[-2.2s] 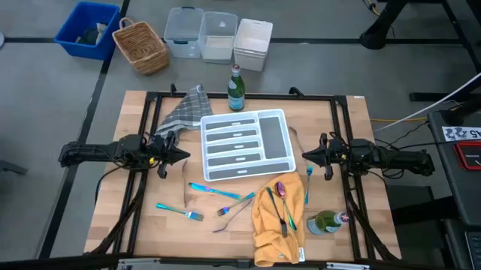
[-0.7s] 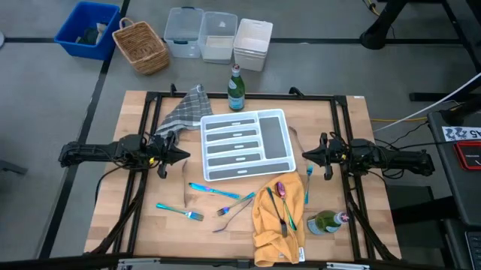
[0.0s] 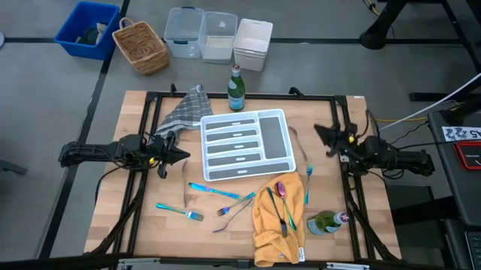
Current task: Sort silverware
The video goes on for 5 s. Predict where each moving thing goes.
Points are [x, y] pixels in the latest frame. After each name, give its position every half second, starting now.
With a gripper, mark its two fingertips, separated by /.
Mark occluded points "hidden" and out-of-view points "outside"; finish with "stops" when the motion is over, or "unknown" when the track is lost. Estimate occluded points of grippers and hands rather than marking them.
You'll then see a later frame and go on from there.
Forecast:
iridescent fork: [298, 143] [298, 143] [298, 143] [298, 143] [298, 143] [298, 143] [298, 143] [298, 137] [296, 130] [289, 133] [268, 141]
robot's right gripper: [314, 125]/[314, 124] [313, 120]/[314, 120] [312, 117]/[313, 117] [302, 118]/[306, 116] [297, 128]/[303, 126] [297, 138]/[303, 137] [298, 141]/[302, 140] [297, 138]/[297, 138] [289, 126]/[289, 126] [292, 128]/[292, 128] [258, 134]/[258, 134]

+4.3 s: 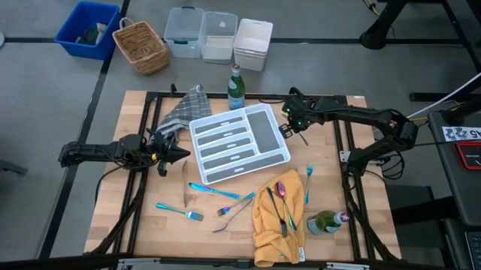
iridescent fork: [296, 130] [275, 138] [253, 147] [240, 153] [238, 155] stops
robot's left gripper: [191, 154]/[191, 154] [191, 154]/[191, 154] [191, 154]/[191, 154] [191, 154]/[191, 154] [190, 155]/[190, 155] [183, 158]/[183, 158] [182, 176]/[182, 176] [182, 183]/[182, 183] [188, 183]/[188, 185] [190, 178]/[188, 181] [190, 175]/[186, 179]
robot's right gripper: [293, 127]/[293, 127] [271, 132]/[271, 132] [241, 148]/[241, 148] [233, 154]/[233, 154] [235, 156]/[235, 153] [231, 154]/[231, 150] [215, 142]/[215, 137] [212, 139]/[212, 135] [216, 149]/[216, 144] [221, 147]/[221, 143] [221, 147]/[221, 143]

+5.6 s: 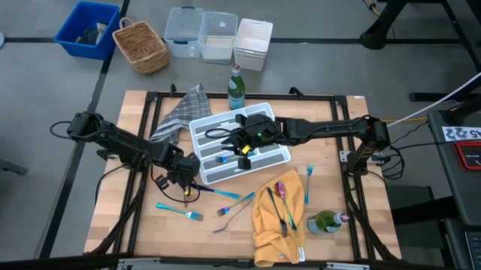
iridescent fork: [184, 183] [184, 183] [185, 181] [184, 180] [191, 173] [217, 161] [231, 158] stops
robot's left gripper: [188, 175]/[183, 178] [185, 176]/[181, 180] [184, 178]/[183, 179] [184, 178]/[184, 178] [190, 177]/[190, 177] [227, 168]/[227, 168] [230, 161]/[230, 161] [230, 157]/[230, 158] [228, 157]/[230, 160] [230, 151]/[231, 155] [230, 150]/[231, 154]
robot's right gripper: [222, 148]/[222, 143] [222, 148]/[222, 143] [222, 149]/[222, 144] [222, 149]/[222, 145] [231, 143]/[231, 138] [255, 142]/[256, 138] [269, 152]/[271, 149] [275, 158]/[277, 155] [277, 167]/[280, 165] [281, 183]/[284, 181] [282, 194]/[285, 192]

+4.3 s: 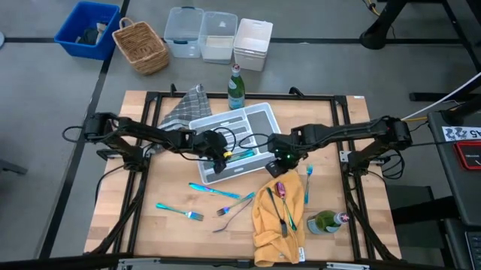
iridescent purple spoon: [286, 204] [286, 204] [286, 204] [286, 204] [286, 204] [285, 205] [283, 206] [275, 197] [254, 166] [238, 146] [230, 144]
robot's left gripper: [230, 154]/[231, 157] [230, 150]/[231, 154] [230, 151]/[231, 154] [230, 151]/[231, 154] [230, 151]/[231, 154] [230, 151]/[231, 154] [230, 151]/[231, 154] [230, 150]/[231, 154] [217, 145]/[218, 149] [210, 152]/[211, 155] [209, 155]/[210, 159]
robot's right gripper: [278, 175]/[281, 173] [279, 192]/[282, 190] [283, 197]/[285, 195] [283, 198]/[286, 196] [283, 202]/[286, 200] [282, 203]/[282, 203] [276, 205]/[276, 204] [270, 196]/[270, 196] [252, 165]/[252, 165] [235, 145]/[235, 144] [228, 141]/[228, 141]

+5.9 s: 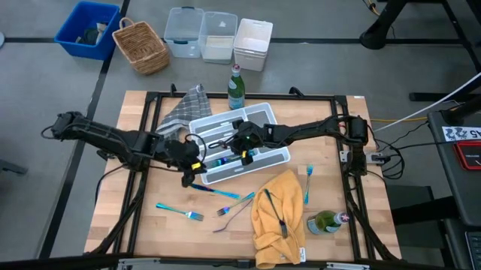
iridescent fork: [180, 211] [180, 211] [180, 211] [180, 211] [180, 211] [180, 211] [180, 211] [180, 209] [181, 208] [183, 207] [189, 198]
robot's left gripper: [206, 167]/[207, 171] [203, 179]/[203, 183] [200, 186]/[199, 190] [199, 186]/[198, 190] [190, 200]/[189, 204] [186, 210]/[184, 214] [187, 213]/[186, 217] [191, 205]/[190, 209] [192, 201]/[191, 205] [191, 203]/[191, 204] [196, 201]/[196, 201]
robot's right gripper: [229, 143]/[229, 142] [231, 141]/[231, 140] [231, 141]/[231, 140] [231, 144]/[231, 136] [218, 142]/[218, 134] [212, 144]/[213, 135] [212, 146]/[213, 137] [213, 147]/[213, 138] [213, 146]/[213, 137] [213, 147]/[213, 138] [223, 150]/[223, 141]

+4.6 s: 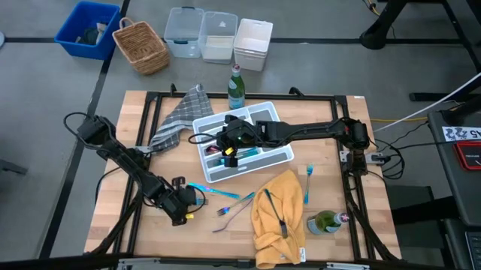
iridescent fork: [183, 207] [190, 196] [201, 167] [205, 138] [211, 137] [215, 137] [215, 139] [217, 141] [219, 144] [218, 148] [218, 153]
robot's left gripper: [191, 204]/[191, 204] [199, 195]/[199, 196] [207, 158]/[207, 159] [209, 127]/[210, 127] [214, 118]/[214, 118] [215, 116]/[216, 116] [217, 117]/[217, 117] [217, 120]/[219, 121] [214, 132]/[217, 137] [202, 150]/[204, 155] [201, 154]/[203, 160]
robot's right gripper: [214, 147]/[215, 138] [225, 150]/[225, 141] [231, 144]/[233, 136] [230, 149]/[233, 141] [219, 143]/[222, 135] [216, 136]/[220, 128] [216, 136]/[218, 133] [222, 137]/[222, 137] [233, 143]/[233, 142] [235, 144]/[235, 144] [238, 152]/[238, 151]

